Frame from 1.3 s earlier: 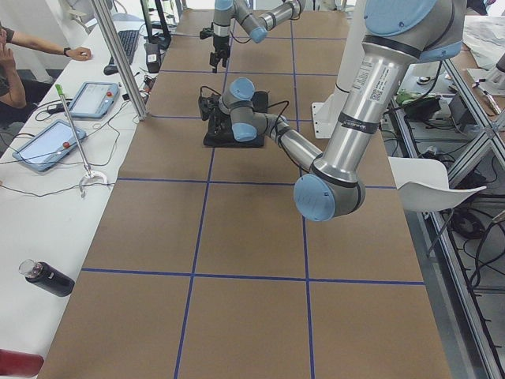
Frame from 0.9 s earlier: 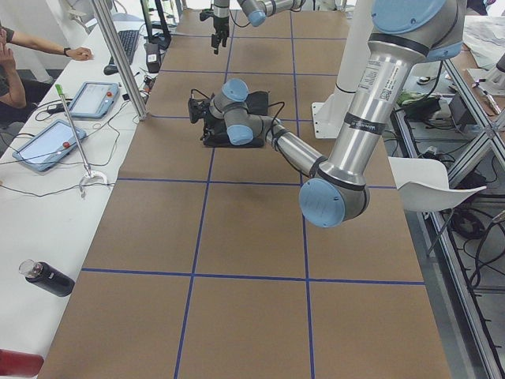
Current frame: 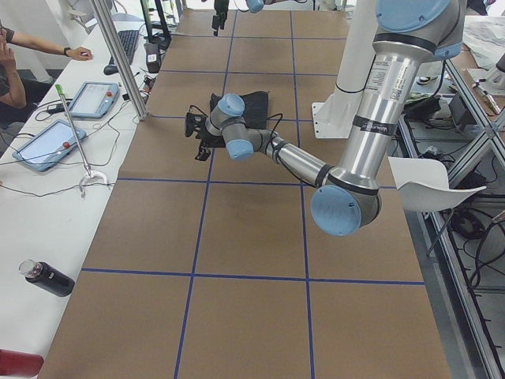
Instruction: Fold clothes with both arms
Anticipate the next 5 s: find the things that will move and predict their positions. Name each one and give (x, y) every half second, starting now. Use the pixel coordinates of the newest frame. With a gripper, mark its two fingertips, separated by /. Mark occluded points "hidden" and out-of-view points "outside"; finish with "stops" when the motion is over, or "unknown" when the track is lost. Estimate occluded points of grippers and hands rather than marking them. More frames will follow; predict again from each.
robot's left gripper: (198, 157)/(199, 138) (195, 187)/(201, 168) (185, 220)/(199, 202) (184, 254)/(200, 231) (200, 284)/(214, 257) (207, 289)/(219, 261) (206, 281)/(217, 253) (206, 279)/(217, 252) (206, 279)/(216, 252) (210, 277)/(219, 249) (209, 276)/(218, 249)
robot's right gripper: (219, 35)/(225, 29) (226, 23)/(229, 17) (237, 14)/(237, 6) (247, 12)/(247, 4) (255, 13)/(256, 7) (258, 13)/(259, 8) (259, 11)/(259, 5) stops

